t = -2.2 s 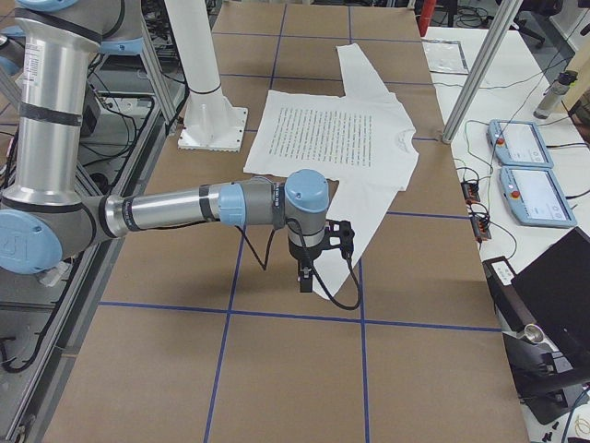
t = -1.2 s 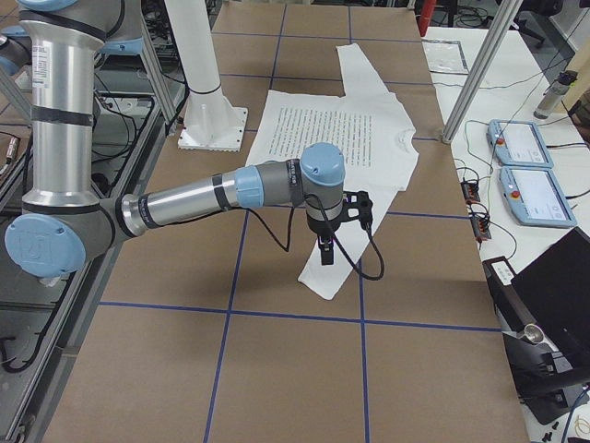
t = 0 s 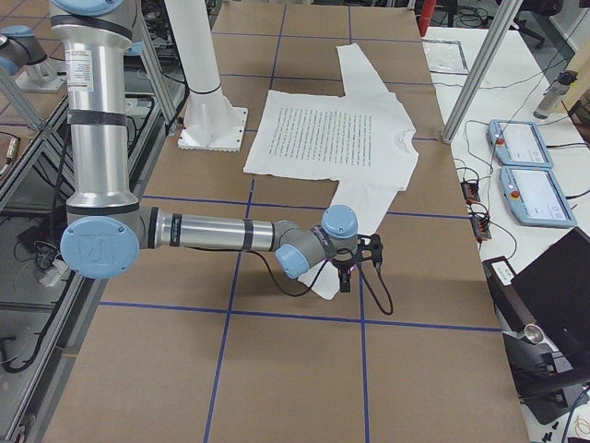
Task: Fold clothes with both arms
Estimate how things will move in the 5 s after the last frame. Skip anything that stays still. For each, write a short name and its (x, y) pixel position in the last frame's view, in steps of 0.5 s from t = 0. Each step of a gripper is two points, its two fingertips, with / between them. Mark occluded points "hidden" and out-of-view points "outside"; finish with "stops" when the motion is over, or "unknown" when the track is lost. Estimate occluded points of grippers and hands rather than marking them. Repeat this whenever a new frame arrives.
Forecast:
white long-sleeved printed shirt: (340, 152) (340, 152) (340, 152) (340, 152) (340, 152) (340, 151) (341, 148) (341, 144) (340, 139) stops
robot's right gripper: (344, 260)/(346, 287) (336, 270)/(337, 296) (332, 275)/(332, 301) (329, 281)/(329, 303) (328, 285)/(328, 303) (332, 284)/(332, 285) (345, 237)/(345, 238) (361, 159)/(361, 159) (373, 112)/(373, 112) (381, 95)/(381, 96) (377, 94)/(377, 94)

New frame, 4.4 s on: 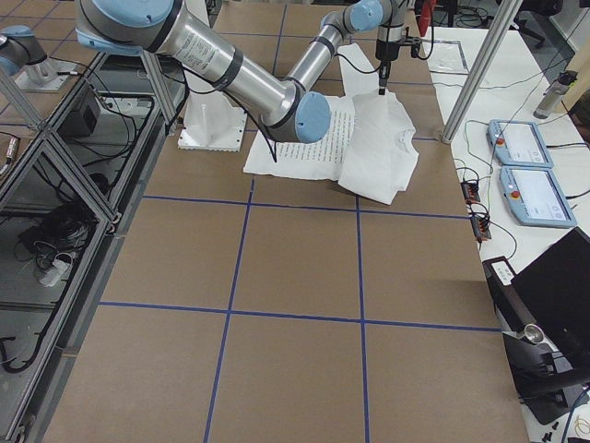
robot's left gripper: outside outside outside outside outside (356, 1)/(350, 8) (352, 22)/(346, 30) (349, 33)/(344, 41) (344, 42)/(338, 49) (341, 44)/(335, 51) (339, 47)/(336, 51)
robot's right gripper: (381, 96)/(381, 96) (377, 95)/(377, 96) (375, 85)/(375, 86) (376, 73)/(375, 79) (385, 72)/(383, 85) (408, 103)/(411, 118) (417, 142)/(426, 160) (413, 177)/(425, 198) (410, 181)/(422, 203) stops

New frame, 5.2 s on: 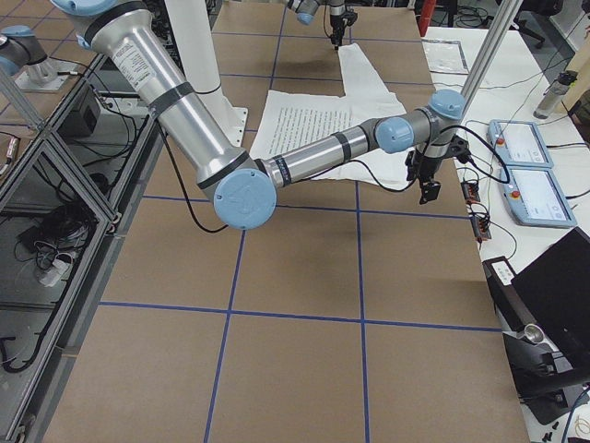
robot's left gripper: (339, 48)/(336, 52) (338, 48)/(335, 51) (338, 49)/(337, 49) (353, 44)/(352, 44) (377, 36)/(377, 36) (385, 47)/(385, 47) (373, 79)/(373, 79) (345, 121)/(345, 121) (333, 134)/(332, 137) (345, 106)/(340, 112) (368, 69)/(359, 76)
robot's right gripper: (409, 181)/(422, 203) (409, 181)/(422, 203) (409, 181)/(422, 202) (412, 186)/(424, 207) (411, 208)/(424, 232) (410, 216)/(424, 241) (412, 216)/(425, 242) (412, 215)/(426, 241) (411, 212)/(424, 238) (400, 185)/(410, 207) (378, 151)/(381, 169)

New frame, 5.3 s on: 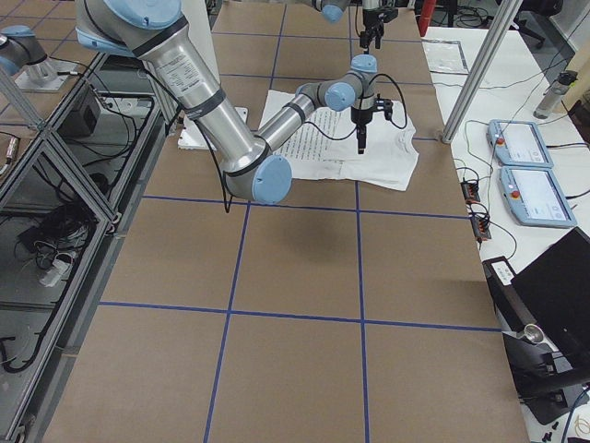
robot's left gripper: (376, 51)/(366, 58) (377, 46)/(366, 54) (377, 46)/(366, 53) (376, 46)/(366, 53) (377, 46)/(366, 53) (377, 46)/(366, 53) (376, 46)/(366, 53) (376, 45)/(365, 52) (376, 44)/(365, 51) (366, 43)/(357, 50) (336, 52)/(329, 57)
robot's right gripper: (360, 139)/(361, 154) (344, 137)/(345, 147) (349, 139)/(349, 146) (347, 144)/(348, 149) (346, 146)/(346, 149) (349, 148)/(349, 148) (349, 160)/(349, 160) (349, 169)/(349, 170) (352, 165)/(354, 170) (335, 149)/(336, 165) (306, 144)/(302, 164)

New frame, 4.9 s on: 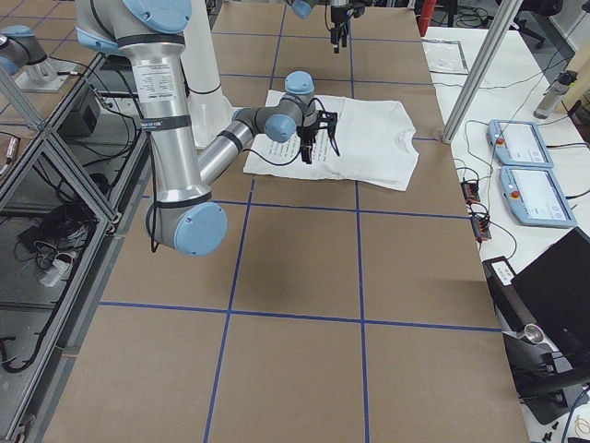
robot's left gripper: (342, 50)/(335, 55) (312, 66)/(306, 69) (291, 82)/(287, 86) (279, 88)/(276, 93) (276, 91)/(274, 96) (273, 94)/(271, 98) (271, 96)/(271, 96) (270, 92)/(270, 93) stops
robot's right gripper: (312, 144)/(308, 164) (282, 148)/(275, 168) (269, 149)/(261, 169) (265, 152)/(257, 172) (263, 153)/(256, 172) (261, 153)/(255, 172) (260, 153)/(253, 172) (254, 154)/(246, 173) (250, 161)/(241, 175) stops

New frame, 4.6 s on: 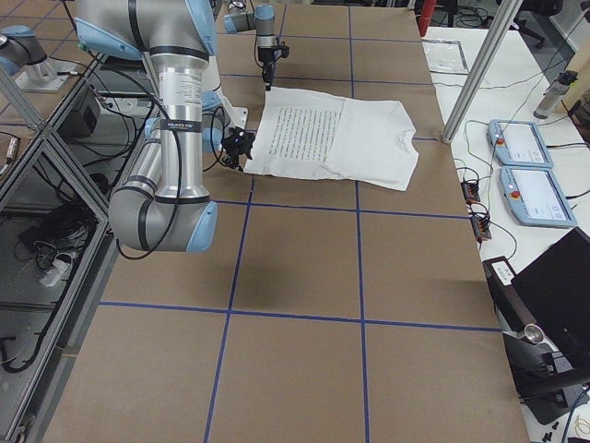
white long-sleeved printed shirt: (334, 138) (334, 138) (334, 138) (334, 138) (329, 135) (324, 131) (320, 127) (331, 130) (343, 133) (354, 136) (356, 136)
robot's left gripper: (268, 92)/(268, 92) (268, 92)/(268, 92) (269, 92)/(268, 92) (268, 91)/(268, 92) (269, 91)/(268, 91) (266, 86)/(266, 86) (260, 58)/(260, 58) (290, 49)/(290, 49) (336, 45)/(336, 45) (357, 57)/(357, 58) (371, 73)/(371, 73)
robot's right gripper: (251, 160)/(242, 171) (250, 164)/(243, 172) (249, 166)/(243, 173) (248, 166)/(243, 172) (247, 168)/(244, 171) (248, 164)/(248, 165) (244, 132)/(244, 132) (270, 119)/(270, 119) (323, 126)/(323, 126) (369, 129)/(369, 129) (397, 140)/(397, 140)

